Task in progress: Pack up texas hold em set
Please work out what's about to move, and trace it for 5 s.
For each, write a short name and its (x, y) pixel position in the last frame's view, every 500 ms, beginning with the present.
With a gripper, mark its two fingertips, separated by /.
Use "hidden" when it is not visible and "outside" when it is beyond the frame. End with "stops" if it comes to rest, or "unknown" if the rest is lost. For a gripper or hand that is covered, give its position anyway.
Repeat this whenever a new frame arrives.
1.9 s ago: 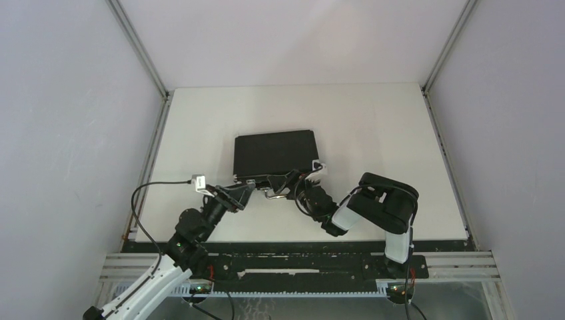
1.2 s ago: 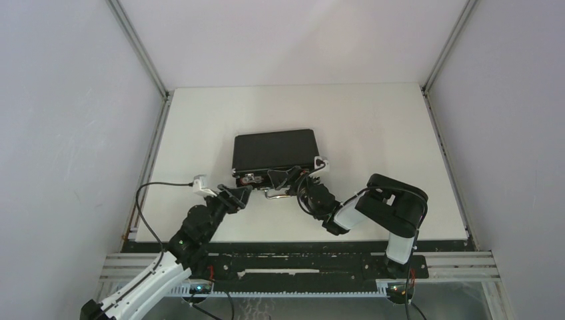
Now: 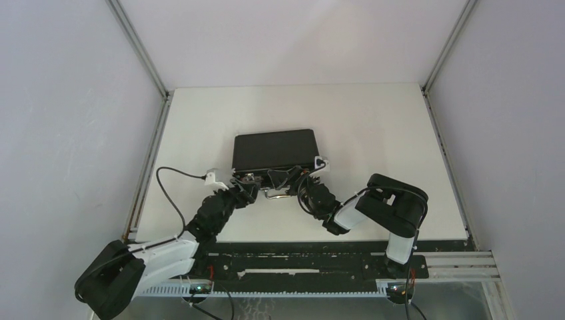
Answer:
robot's left gripper: (246, 186)/(259, 183) (249, 184)/(261, 181) (251, 180)/(263, 178) (250, 174)/(260, 173) (248, 177)/(258, 176) (248, 177)/(256, 176) (248, 181)/(257, 179) (244, 178)/(257, 175) (248, 174)/(260, 171) (247, 176)/(259, 172) (247, 178)/(257, 175)
robot's right gripper: (271, 170)/(285, 173) (272, 171)/(285, 174) (276, 168)/(289, 172) (277, 166)/(290, 170) (277, 166)/(289, 170) (274, 177)/(287, 180) (288, 193)/(294, 193) (295, 164)/(295, 164) (290, 171)/(290, 171) (298, 178)/(298, 178) (302, 195)/(302, 195)

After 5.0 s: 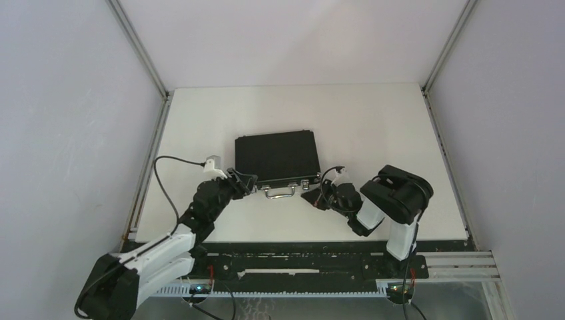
robot's left gripper: (247, 178)/(256, 176) (265, 188)/(265, 188) (262, 202)/(262, 202) (258, 191)/(258, 191) (255, 199)/(255, 199) (262, 193)/(262, 193) (254, 191)/(254, 191) (253, 199)/(254, 199) (243, 194)/(257, 191) (242, 199)/(257, 196) (252, 198)/(252, 198)
robot's right gripper: (303, 195)/(303, 195) (303, 196)/(303, 196) (304, 195)/(304, 195) (305, 194)/(305, 194) (304, 194)/(304, 194) (305, 194)/(305, 194) (303, 192)/(303, 192) (304, 193)/(304, 193) (307, 178)/(307, 178) (305, 187)/(305, 187) (309, 178)/(309, 178)

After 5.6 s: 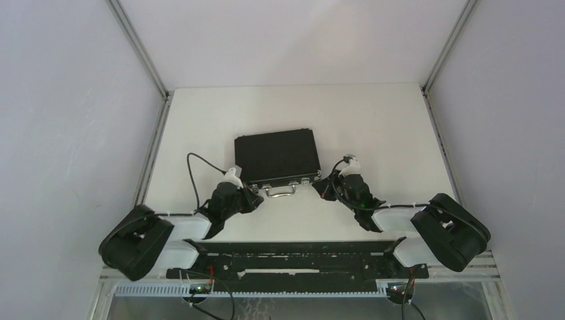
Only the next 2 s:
robot's left gripper: (262, 199)/(262, 199) (250, 191)/(250, 191) (234, 189)/(250, 184) (229, 193)/(249, 187) (226, 196)/(246, 189)
robot's right gripper: (314, 184)/(314, 184) (315, 185)/(315, 185) (312, 184)/(312, 184) (310, 182)/(329, 181) (320, 183)/(341, 183)

